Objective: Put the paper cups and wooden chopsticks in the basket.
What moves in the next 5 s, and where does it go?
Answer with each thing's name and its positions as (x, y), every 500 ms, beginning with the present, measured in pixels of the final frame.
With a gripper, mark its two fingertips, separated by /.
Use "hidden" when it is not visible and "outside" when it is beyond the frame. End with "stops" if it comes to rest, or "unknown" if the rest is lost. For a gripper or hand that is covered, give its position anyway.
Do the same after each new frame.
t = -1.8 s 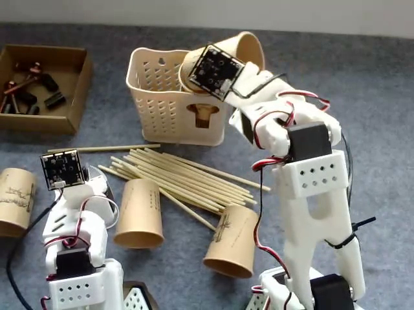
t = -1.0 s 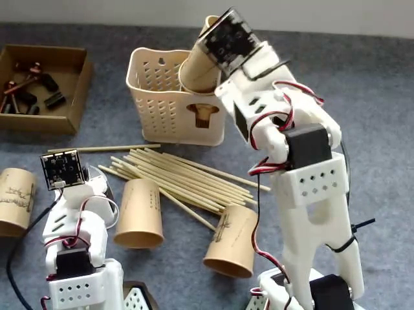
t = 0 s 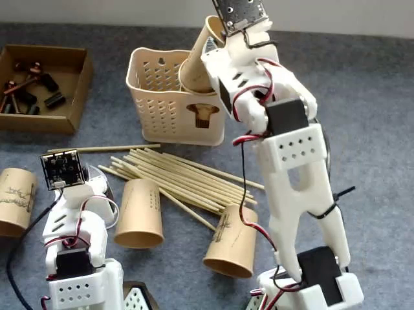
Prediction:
brown paper cup: (213, 54) (208, 71) (204, 81) stops
right gripper: (210, 37)/(238, 30) (203, 57)/(226, 49) (204, 80)/(223, 71) (203, 92)/(219, 82) (206, 93)/(221, 84) (215, 127)/(230, 117) (221, 183)/(234, 173) (221, 215)/(232, 201) (222, 246)/(231, 229) (221, 266)/(229, 245) (222, 266)/(230, 244)

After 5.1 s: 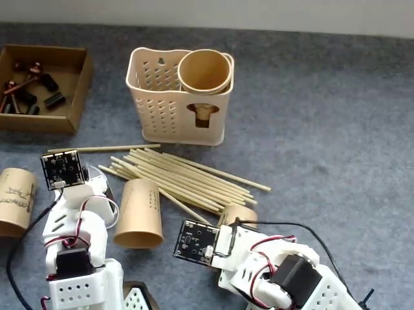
brown paper cup: (232, 242) (232, 242) (230, 236) (229, 227) (226, 198) (221, 141) (208, 100) (212, 83) (216, 78) (210, 69) (207, 71)
right gripper: (222, 266)/(230, 244) (223, 263)/(231, 245) (230, 245)/(241, 232) (237, 226)/(246, 219) (241, 194)/(249, 188) (244, 133)/(253, 128) (232, 91)/(239, 86) (236, 75)/(245, 71) (237, 70)/(255, 54) (224, 50)/(243, 36) (217, 54)/(237, 41)

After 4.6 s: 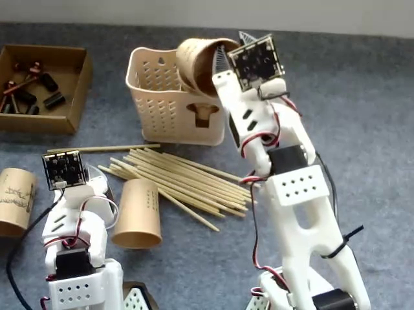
brown paper cup: (208, 67) (207, 71) (205, 76) stops
left gripper: (89, 165)/(83, 167) (89, 165)/(83, 167) (89, 165)/(83, 167) (89, 165)/(83, 167) (89, 165)/(83, 167) (89, 165)/(83, 167) (89, 165)/(83, 167) (92, 171)/(86, 171) (99, 185)/(93, 181) (107, 199)/(99, 192) (115, 214)/(104, 203)
right gripper: (221, 45)/(240, 32) (217, 57)/(236, 43) (213, 68)/(232, 54) (213, 86)/(231, 73) (219, 114)/(236, 104) (224, 142)/(240, 135) (226, 165)/(237, 161) (228, 179)/(235, 177) stops

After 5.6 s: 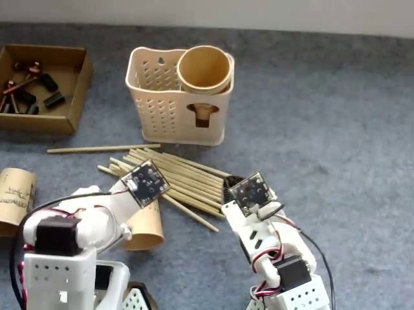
brown paper cup: (140, 216) (140, 214) (139, 210) (140, 205) (137, 191) (133, 168) (128, 134) (160, 110) (185, 94) (202, 81) (208, 74)
wooden chopstick: (165, 194) (165, 194) (165, 194) (168, 194) (166, 205) stops
left gripper: (125, 232)/(107, 216) (127, 235)/(110, 218) (128, 223)/(115, 210) (128, 206)/(121, 201) (123, 191)/(117, 187) (117, 174)/(112, 170) (109, 141)/(103, 138) (134, 114)/(128, 110) (158, 95)/(152, 92) (178, 80)/(172, 77) (185, 73)/(179, 70)

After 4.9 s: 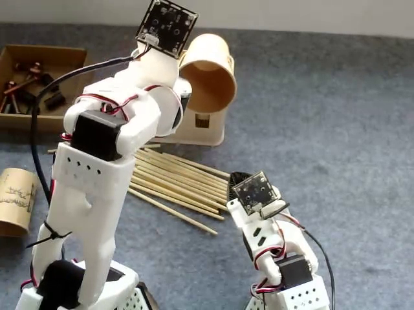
brown paper cup: (208, 74) (208, 74) (215, 56) (206, 69) (204, 74) stops
left gripper: (185, 73)/(179, 70) (185, 73)/(179, 70) (186, 57)/(162, 53) (186, 52)/(151, 47) (188, 63)/(150, 57) (185, 71)/(146, 63) (144, 92)/(105, 88) (86, 139)/(51, 131) (40, 189)/(13, 174) (19, 214)/(1, 196) (11, 224)/(0, 206)

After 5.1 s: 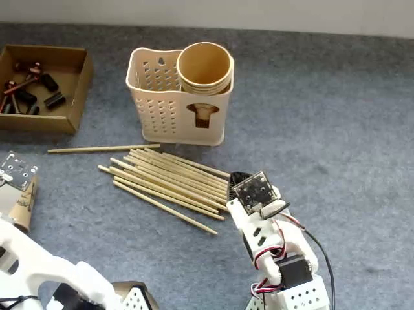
brown paper cup: (13, 202) (16, 199) (22, 191) (27, 186) (31, 187) (48, 168) (97, 126) (144, 89) (181, 67) (200, 67) (207, 60)
left gripper: (9, 226)/(0, 208) (10, 216)/(2, 203) (21, 200)/(9, 192) (25, 195)/(16, 189) (20, 193)/(14, 190) (33, 173)/(26, 170) (78, 131)/(72, 129) (119, 97)/(112, 95) (153, 75)/(147, 73) (177, 72)/(165, 67) (191, 71)/(158, 61)

